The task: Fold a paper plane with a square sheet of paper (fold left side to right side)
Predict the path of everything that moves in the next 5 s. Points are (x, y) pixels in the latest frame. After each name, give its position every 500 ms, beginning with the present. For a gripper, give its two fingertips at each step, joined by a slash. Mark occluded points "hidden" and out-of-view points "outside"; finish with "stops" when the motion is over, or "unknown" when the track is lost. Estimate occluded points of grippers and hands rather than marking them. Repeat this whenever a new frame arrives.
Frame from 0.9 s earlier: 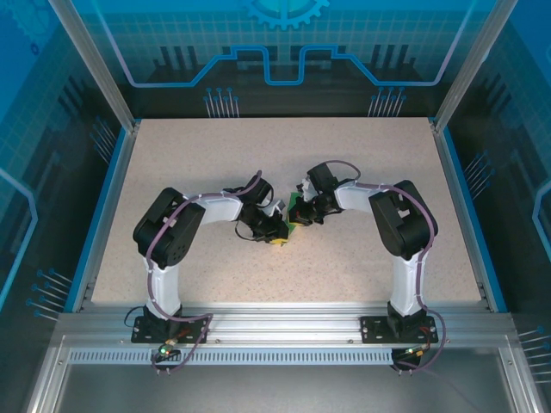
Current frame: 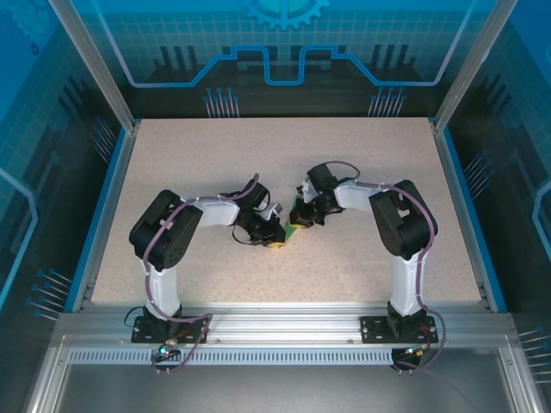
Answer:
green paper plane: (299, 213) (300, 214) (300, 214) (300, 214) (296, 215) (290, 223) (305, 239) (316, 239) stops
robot's left gripper: (283, 245)/(285, 245) (277, 250)/(279, 250) (259, 225)/(269, 222) (249, 218)/(264, 214) (247, 218)/(262, 214) (240, 212)/(258, 207) (240, 211)/(259, 206) (240, 211)/(259, 206) (239, 207)/(261, 201) stops
robot's right gripper: (291, 225)/(291, 225) (291, 225)/(291, 225) (300, 189)/(315, 194) (297, 203)/(312, 212) (305, 215)/(306, 215) (297, 229)/(298, 229) (315, 242)/(315, 243) (324, 236)/(330, 236) (321, 238)/(342, 238) (311, 256)/(329, 254) (309, 253)/(322, 250)

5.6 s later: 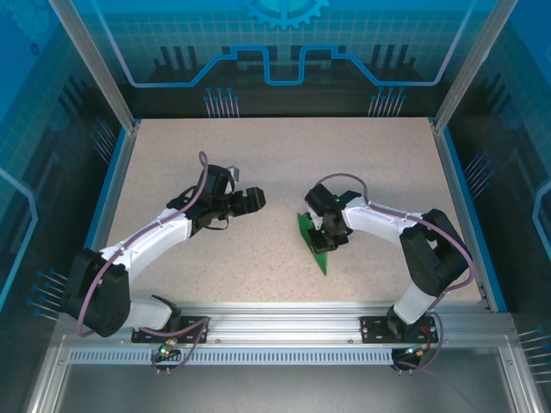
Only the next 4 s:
green paper plane: (316, 237) (308, 197) (308, 190) stops
robot's left gripper: (238, 205)/(261, 199) (234, 203)/(258, 197) (232, 205)/(257, 199) (232, 205)/(257, 199) (226, 203)/(251, 195) (188, 195)/(215, 184) (163, 206)/(194, 198) (181, 197)/(210, 198) (182, 194)/(210, 194)
robot's right gripper: (318, 251)/(320, 251) (306, 200)/(306, 200) (308, 203)/(309, 203) (305, 204)/(313, 204) (307, 201)/(326, 200) (353, 198)/(386, 200) (365, 209)/(395, 209) (357, 198)/(386, 195) (357, 193)/(386, 190)

